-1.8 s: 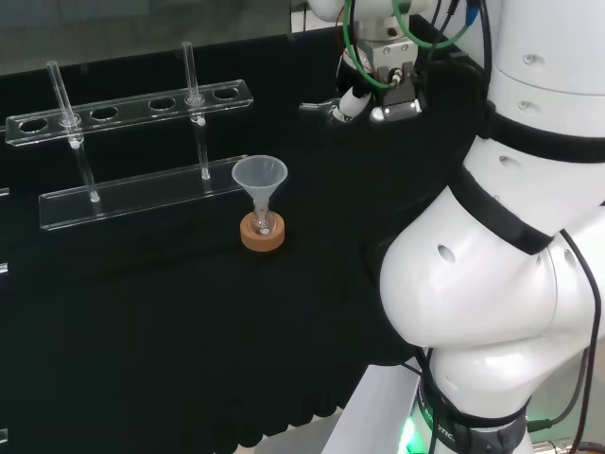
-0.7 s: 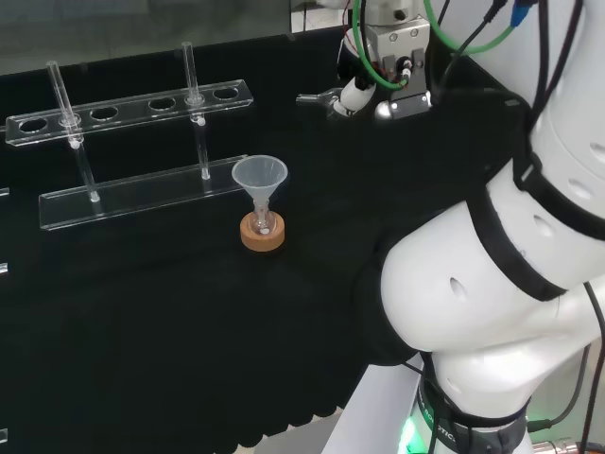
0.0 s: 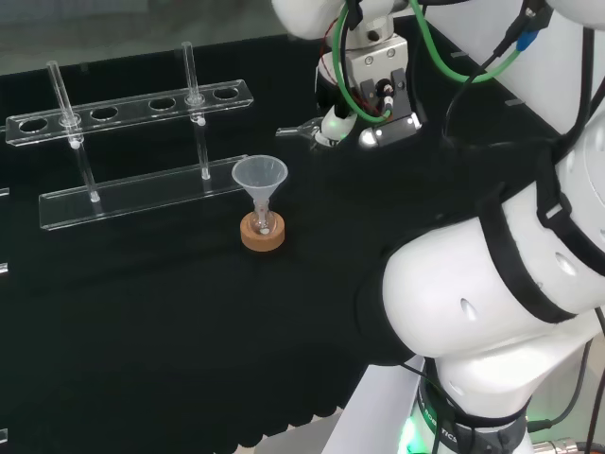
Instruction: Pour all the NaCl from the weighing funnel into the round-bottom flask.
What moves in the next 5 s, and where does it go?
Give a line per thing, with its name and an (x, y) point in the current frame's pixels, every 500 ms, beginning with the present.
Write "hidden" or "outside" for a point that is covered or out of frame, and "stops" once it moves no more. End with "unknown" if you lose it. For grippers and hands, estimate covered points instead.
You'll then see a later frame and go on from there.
glass weighing funnel: (305, 130) (300, 139) (298, 145) (298, 147) (297, 148) (295, 149) stops
robot's hand: (328, 147) (321, 158) (321, 162) (322, 161) (321, 162) (319, 162) (319, 162) (319, 160) (320, 160) (321, 160) (317, 156)

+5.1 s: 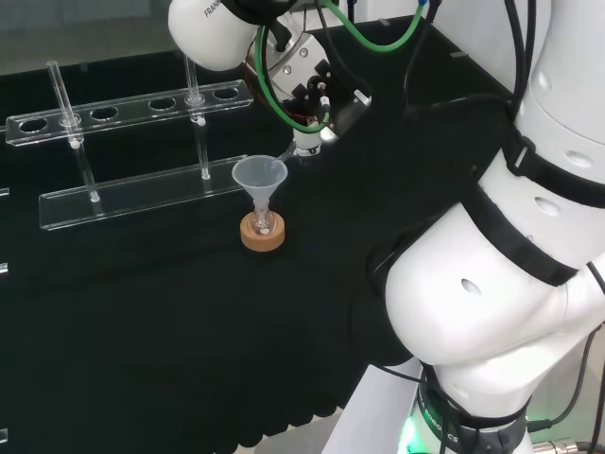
glass weighing funnel: (291, 150) (290, 150) (288, 150) (286, 150) (291, 146) (295, 142) (293, 144) (288, 147) (285, 149) (279, 149) (270, 129)
robot's hand: (318, 155) (319, 154) (317, 152) (313, 153) (312, 155) (315, 142) (339, 139) (314, 147) (310, 149) (304, 148) (296, 124)

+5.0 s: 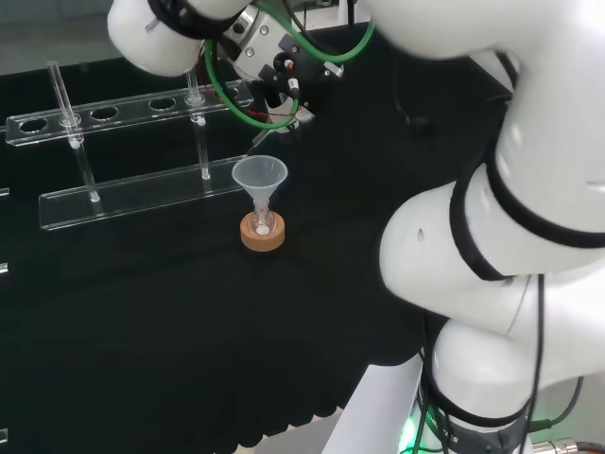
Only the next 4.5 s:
glass weighing funnel: (270, 129) (281, 139) (285, 148) (274, 152) (268, 158) (268, 159) (266, 161) (267, 148) (287, 126) (295, 110)
robot's hand: (296, 124) (319, 138) (306, 140) (301, 138) (301, 136) (304, 135) (301, 135) (303, 132) (312, 124) (321, 115)

